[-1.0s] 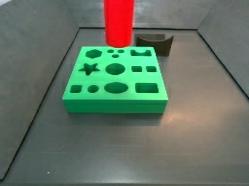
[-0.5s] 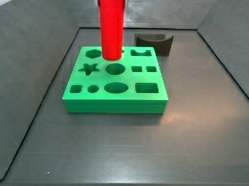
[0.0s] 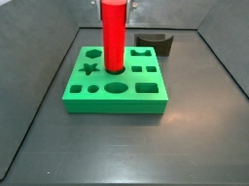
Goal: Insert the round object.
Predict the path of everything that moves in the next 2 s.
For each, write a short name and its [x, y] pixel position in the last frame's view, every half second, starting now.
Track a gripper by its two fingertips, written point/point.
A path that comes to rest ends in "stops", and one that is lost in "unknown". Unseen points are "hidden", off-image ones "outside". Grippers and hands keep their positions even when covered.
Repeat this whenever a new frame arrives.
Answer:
red cylinder: [114, 34] [122, 38] [120, 38] [115, 43] [113, 48]
gripper: [100, 21]/[127, 23] [109, 25]/[136, 28] [107, 25]/[134, 28] [101, 31]/[127, 34] [100, 37]/[125, 40]

